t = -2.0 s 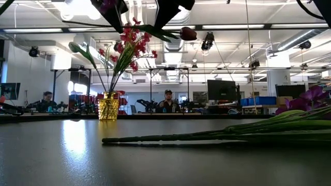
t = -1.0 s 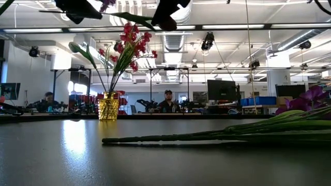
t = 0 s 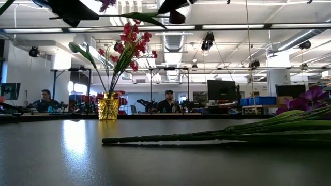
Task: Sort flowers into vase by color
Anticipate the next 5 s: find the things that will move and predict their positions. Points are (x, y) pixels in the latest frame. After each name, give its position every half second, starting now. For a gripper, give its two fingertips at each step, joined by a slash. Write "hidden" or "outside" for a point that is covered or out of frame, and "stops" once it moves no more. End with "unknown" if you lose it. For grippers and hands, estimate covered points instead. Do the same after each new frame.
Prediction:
dark red tulip: (131, 18) (92, 16) (53, 13) (56, 11) (66, 11) (73, 12) (128, 8) (159, 21) hidden hidden hidden
left gripper: (97, 20)/(99, 17) (86, 11)/(88, 9) (75, 3)/(78, 2) (73, 3)/(76, 0) (79, 4)/(82, 1) (86, 4)/(90, 1) (91, 4)/(95, 1) (88, 3)/(92, 0) (86, 3)/(89, 0) (85, 4)/(88, 0) (82, 4)/(86, 1)

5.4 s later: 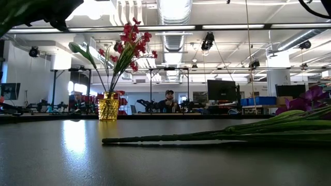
purple flower bunch: (18, 10) (21, 12) (23, 13) (26, 14) (32, 15) (34, 15) stops

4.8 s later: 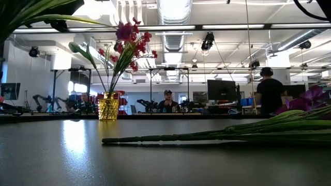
left gripper: (81, 6)/(84, 3) (81, 6)/(84, 3) (81, 6)/(84, 3) (81, 6)/(84, 3) (81, 6)/(84, 3) (81, 6)/(84, 3) (81, 6)/(84, 3) (81, 8)/(85, 5) (80, 11)/(84, 8) (78, 14)/(82, 10) (77, 14)/(81, 10)
right gripper: outside outside outside outside outside outside outside outside (178, 31)/(184, 37) (223, 44)/(235, 66) (257, 96)/(293, 109)

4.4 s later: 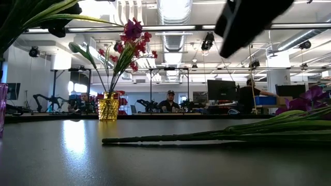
purple flower bunch: (269, 124) (271, 126) (274, 123) (285, 99) (249, 61) (178, 41) (146, 30) (144, 23) (142, 17) (135, 12) (105, 11)
left gripper: (79, 14)/(82, 10) (77, 14)/(81, 10) (77, 14)/(80, 10) outside outside (86, 12)/(92, 8) (99, 15)/(104, 12) (108, 19)/(113, 17) (117, 23)/(122, 21) (117, 26)/(120, 24) (94, 18)/(97, 16)
right gripper: (216, 34)/(224, 57) (250, 85)/(281, 101) (278, 122)/(323, 130) (287, 98)/(307, 102) (245, 60)/(252, 61) (185, 39)/(191, 39) (155, 28)/(160, 28) (148, 22)/(154, 23) (141, 16)/(147, 18) (141, 11)/(147, 13) (148, 10)/(153, 12)

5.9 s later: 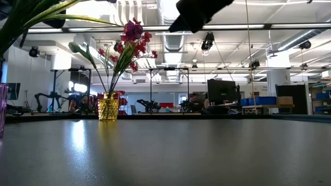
purple flower bunch: (31, 21) (11, 10) hidden hidden hidden hidden hidden (194, 130) (196, 124) (199, 116) (199, 116)
right gripper: (168, 29)/(171, 32) (175, 35)/(178, 38) (176, 36)/(179, 39) (176, 35)/(178, 38) (176, 35)/(178, 38) (176, 35)/(178, 38) (175, 34)/(178, 37) (175, 32)/(177, 35) (179, 40)/(182, 43) (186, 51)/(189, 54) (185, 47)/(188, 50)

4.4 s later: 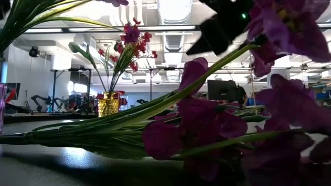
purple glass vase: (2, 108) (2, 108) (2, 108) (2, 108) (2, 108) (2, 108) (2, 108) (3, 108) (5, 107) (10, 106) (18, 106)
right gripper: (186, 52)/(189, 55) (185, 48)/(188, 51) (185, 43)/(187, 48) stops

